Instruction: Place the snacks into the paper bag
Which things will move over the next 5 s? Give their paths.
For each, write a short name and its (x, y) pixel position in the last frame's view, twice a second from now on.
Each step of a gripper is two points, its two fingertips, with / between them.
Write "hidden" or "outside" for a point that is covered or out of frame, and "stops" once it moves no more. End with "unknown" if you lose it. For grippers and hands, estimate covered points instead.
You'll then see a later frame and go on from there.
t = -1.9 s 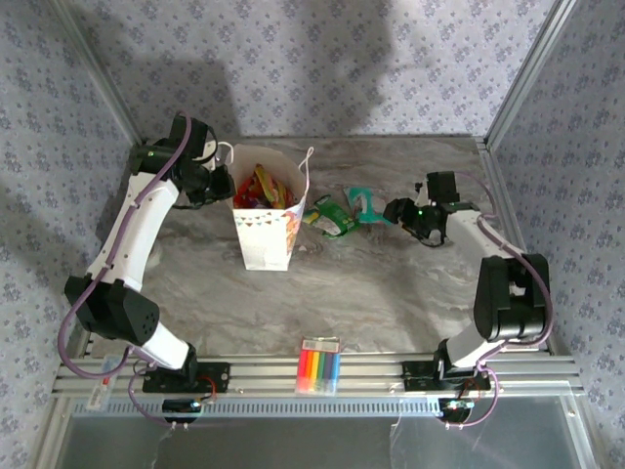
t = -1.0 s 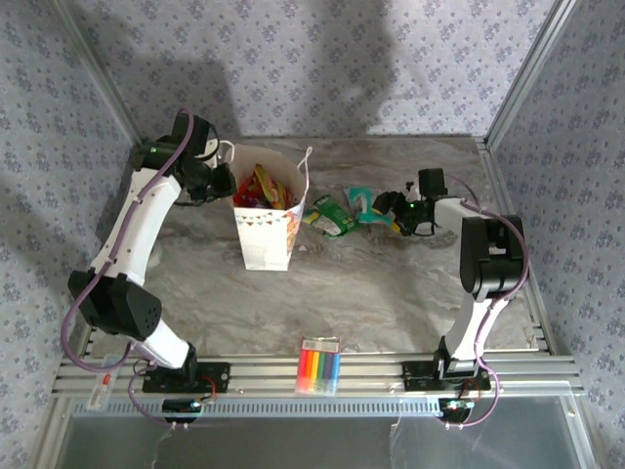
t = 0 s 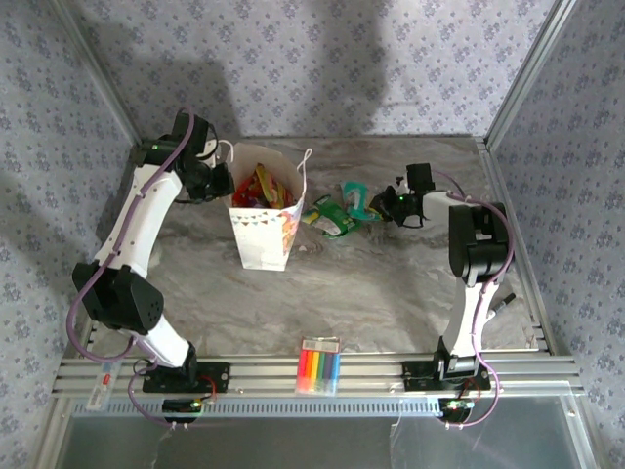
teal snack packet: (363, 201) (367, 204) (370, 197) (366, 183) (352, 165) (336, 147) (316, 132) (283, 134) (260, 149) (260, 162) (260, 175)
robot's right gripper: (369, 208)/(371, 210) (374, 209)/(374, 209) (380, 201)/(380, 202) (371, 187)/(372, 187) (375, 168)/(376, 168) (361, 153)/(362, 152) (328, 145)/(329, 145) (295, 146)/(296, 145) (271, 160)/(272, 159) (266, 176)/(267, 176) (262, 185)/(263, 185)

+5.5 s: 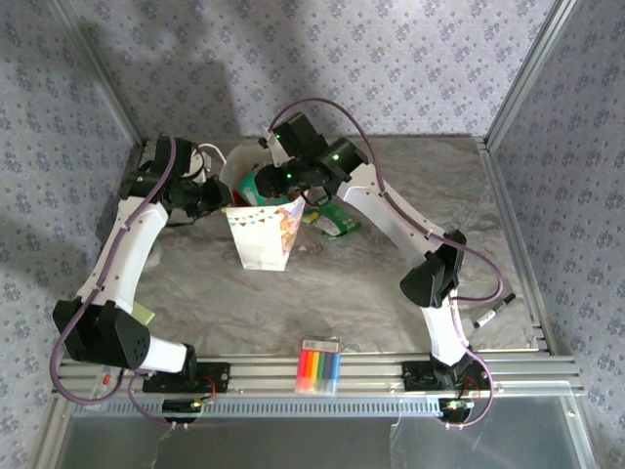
robot's left gripper: (225, 203)/(230, 201) (226, 203)/(230, 201) (226, 203)/(230, 201) (224, 204)/(231, 201) (224, 204)/(235, 198) (226, 195)/(237, 189) (225, 193)/(236, 188) (222, 195)/(233, 190) (221, 196)/(233, 191) stops
robot's right gripper: (260, 188)/(269, 185) (274, 194)/(283, 191) (282, 185)/(291, 181) (317, 171)/(331, 168) (363, 190)/(380, 193) (366, 212)/(383, 219) (357, 223)/(373, 232) (340, 230)/(355, 242) (333, 225)/(346, 238) (329, 228)/(340, 238) (336, 236)/(339, 238)

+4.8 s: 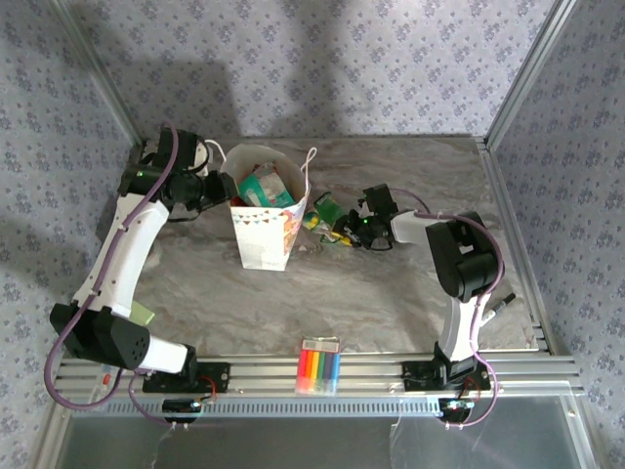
green snack packet: (329, 218) (330, 224) (341, 214) (353, 205) (362, 192) (367, 170) (348, 147) (296, 136) (262, 147) (256, 159) (256, 172)
robot's left gripper: (221, 198)/(233, 193) (220, 202)/(232, 196) (217, 204)/(229, 198) (208, 188)/(222, 183) (215, 186)/(228, 180) (219, 184)/(223, 182) stops
robot's right gripper: (333, 233)/(338, 238) (340, 239)/(343, 242) (353, 244)/(356, 246) (360, 235)/(364, 236) (372, 206)/(376, 207) (379, 194)/(384, 195) (364, 168)/(369, 167) (315, 155)/(320, 153) (282, 163)/(286, 161) (280, 160)/(283, 158) (277, 176)/(280, 174)

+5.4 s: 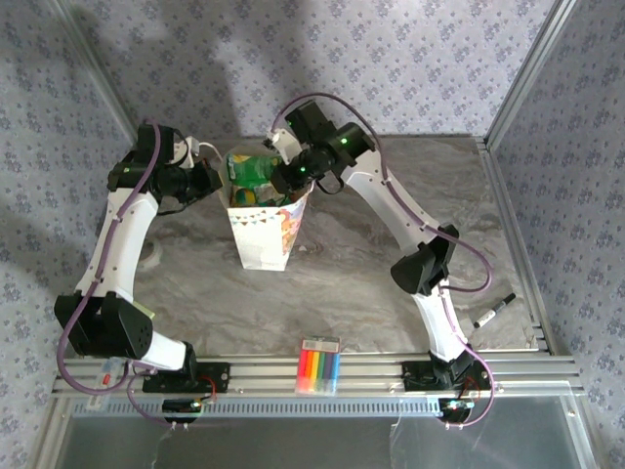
teal snack packet: (262, 192) (262, 195) (263, 196) (264, 196) (265, 196) (266, 195) (266, 195) hidden hidden hidden (331, 197)
green snack packet: (256, 182) (254, 187) (263, 187) (269, 187) (272, 186) (273, 186) (273, 186) (275, 179) (300, 169) (331, 167) (347, 190)
white patterned paper bag: (265, 205) (265, 205) (266, 206) (267, 206) (268, 206) (269, 205) (269, 205) (275, 201) (300, 198) (329, 194) (337, 208)
robot's left gripper: (220, 185)/(221, 185) (220, 185)/(220, 185) (220, 186)/(220, 185) (221, 185)/(222, 185) (220, 186)/(223, 184) (217, 182)/(223, 178) (214, 176)/(222, 171) (224, 160)/(224, 160) (265, 133)/(265, 133) (292, 137)/(292, 137) (285, 181)/(286, 181)
robot's right gripper: (275, 186)/(279, 184) (275, 198)/(278, 196) (284, 200)/(287, 198) (291, 199)/(297, 193) (284, 165)/(298, 157) (311, 163)/(326, 158) (304, 166)/(319, 163) (309, 165)/(310, 164) (331, 130)/(332, 130) (365, 124)/(366, 124) (373, 181)/(373, 181)

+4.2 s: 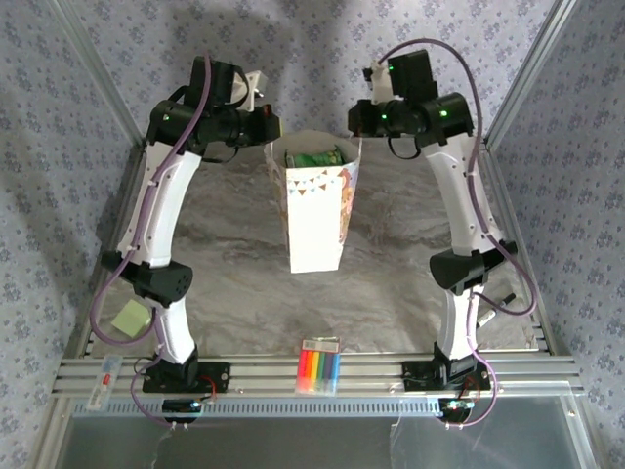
teal snack packet: hidden hidden (330, 197) (325, 197) (317, 198) stops
green snack packet: (315, 165) (339, 173) (349, 195) (344, 196) (334, 201) stops
white patterned paper bag: (313, 197) (335, 197) (337, 211) (332, 213) (322, 215) stops
robot's left gripper: (278, 130)/(278, 130) (293, 168)/(293, 168) (283, 176)/(285, 176) (263, 176)/(263, 176) (253, 181)/(263, 179) (233, 179)/(251, 178) (173, 217)/(201, 210) (164, 215)/(200, 206) (174, 222)/(209, 216) (176, 222)/(210, 219) (176, 228)/(210, 224)
robot's right gripper: (349, 122)/(350, 122) (367, 164)/(368, 164) (377, 176)/(379, 176) (383, 176)/(387, 177) (371, 174)/(394, 178) (404, 176)/(431, 182) (412, 213)/(445, 221) (413, 214)/(447, 220) (419, 218)/(452, 223) (428, 213)/(461, 220) (418, 226)/(451, 229)

